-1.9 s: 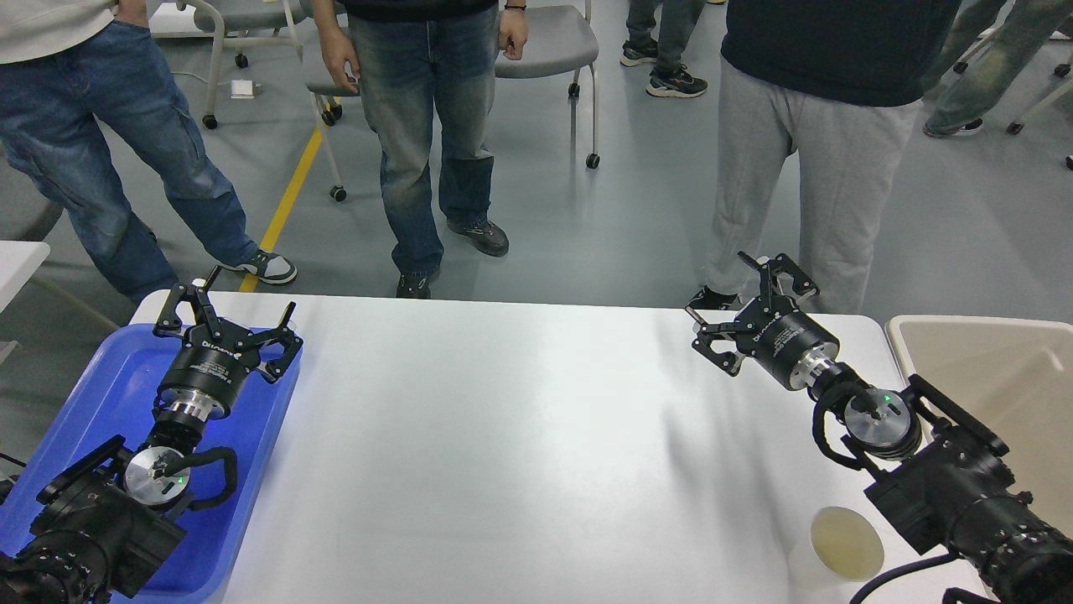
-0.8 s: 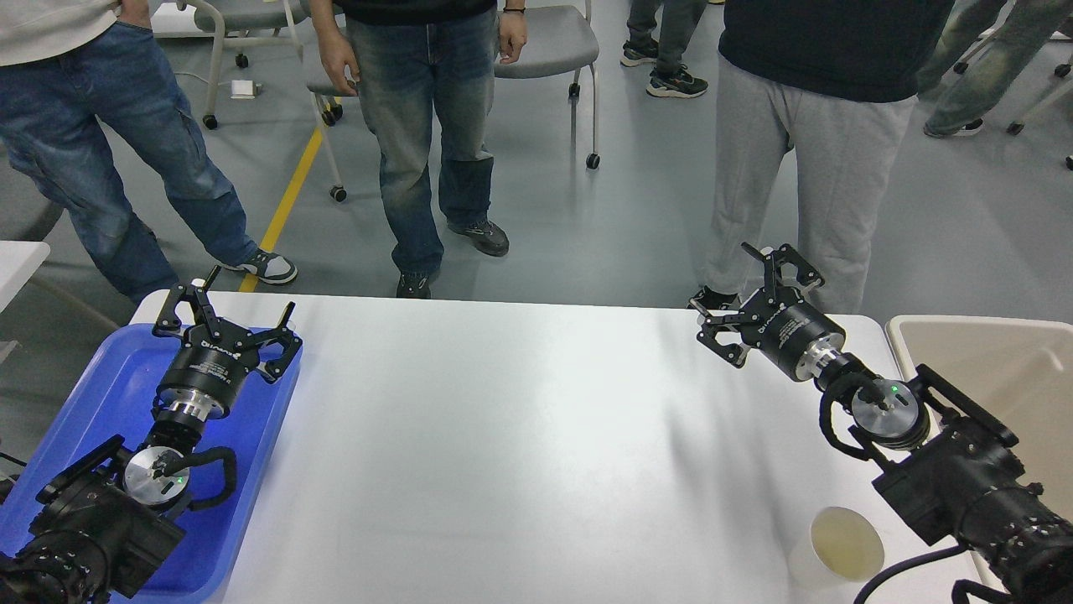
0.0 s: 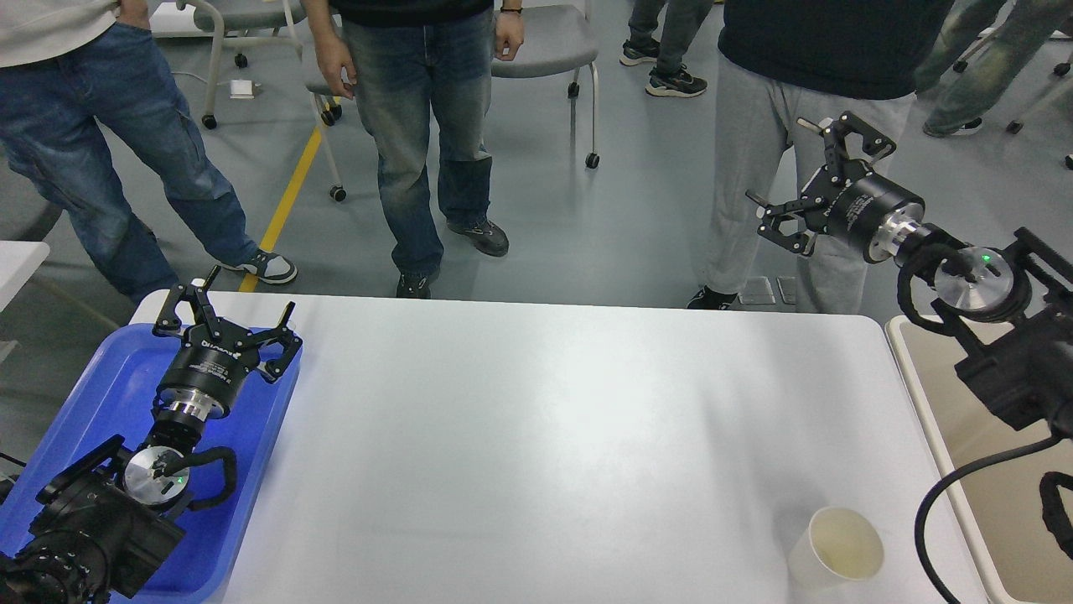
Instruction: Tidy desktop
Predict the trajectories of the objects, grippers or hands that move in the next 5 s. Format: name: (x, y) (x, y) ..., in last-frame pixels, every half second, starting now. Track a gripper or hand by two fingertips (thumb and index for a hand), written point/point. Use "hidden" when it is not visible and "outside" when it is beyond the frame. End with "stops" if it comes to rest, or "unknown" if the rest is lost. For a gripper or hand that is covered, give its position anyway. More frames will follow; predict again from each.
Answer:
human hand on the left: (354, 82)/(349, 96) (352, 84)/(347, 97) (355, 84)/(350, 97) (356, 85)/(351, 99) (352, 89)/(347, 102) (355, 92)/(349, 107) (358, 95)/(352, 110) stops
robot's right gripper: (815, 114)/(764, 179) (863, 82)/(812, 156) (891, 92)/(852, 175) (872, 154)/(859, 234) (872, 244)/(894, 310) (880, 343)/(932, 388) (880, 421)/(945, 451) (877, 480)/(946, 501) (845, 509)/(912, 528) (822, 521)/(886, 539) (822, 527)/(877, 542)

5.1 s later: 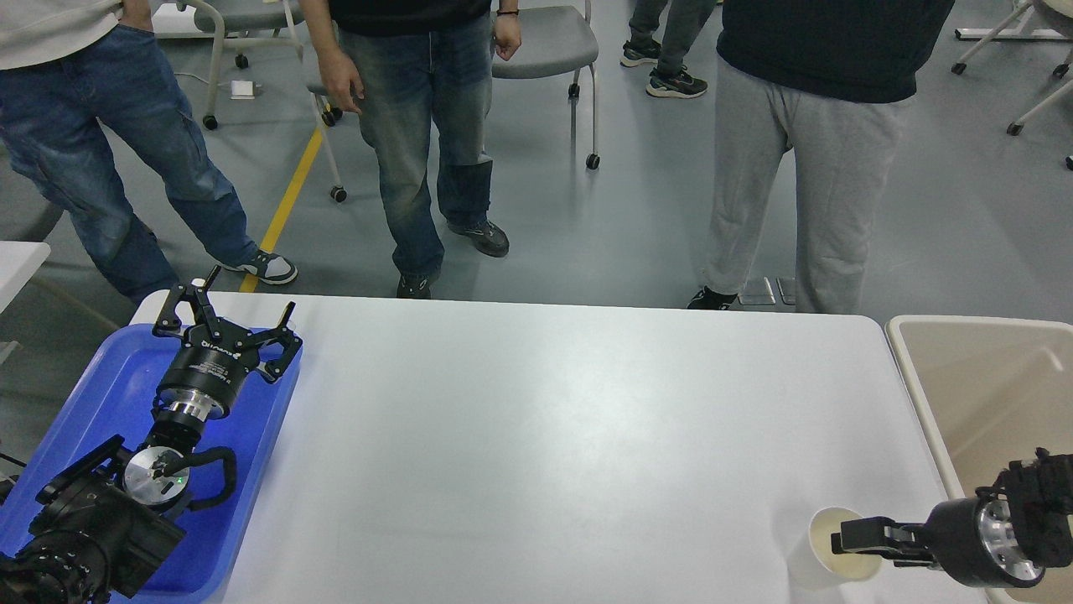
white paper cup: (835, 550) (838, 549) (858, 533) (901, 490) (980, 369) (1034, 294) (1057, 263) (1062, 313) (1051, 387) (1033, 439) hidden
robot's right gripper: (824, 527)/(874, 541) (852, 533)/(852, 533) (869, 521)/(869, 521) (918, 476)/(918, 476) (1006, 354)/(1006, 354) outside outside outside outside (1059, 461)/(1054, 472) (1071, 455)/(1038, 514)

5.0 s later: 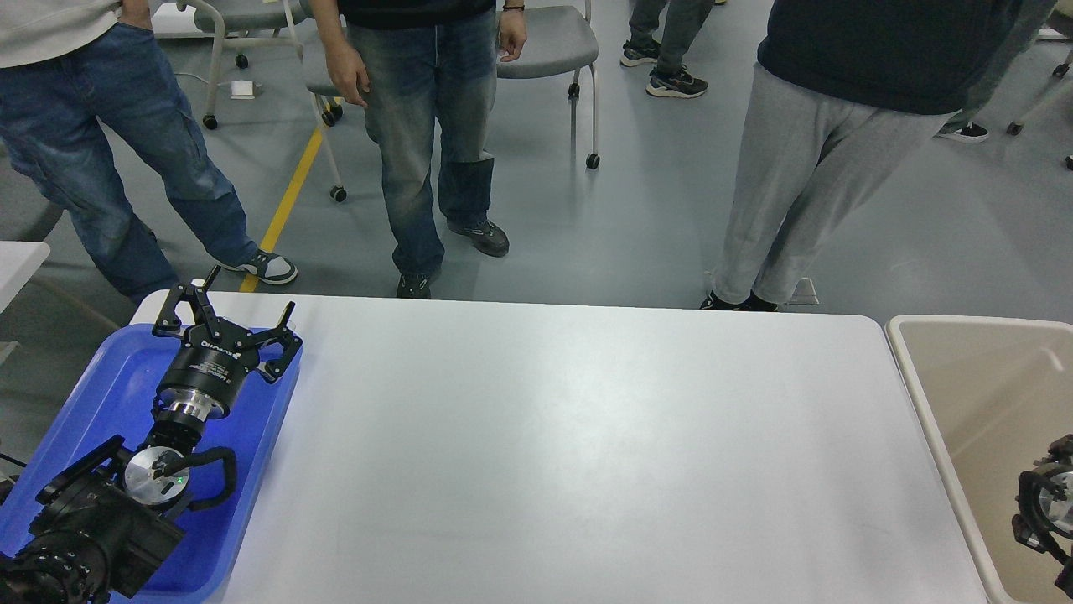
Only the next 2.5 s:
robot's right gripper: (1071, 455)/(1038, 514) (1057, 386)/(1018, 442) (984, 251)/(935, 306) (859, 128)/(801, 185) (739, 143)/(682, 197) (726, 226)/(670, 270)

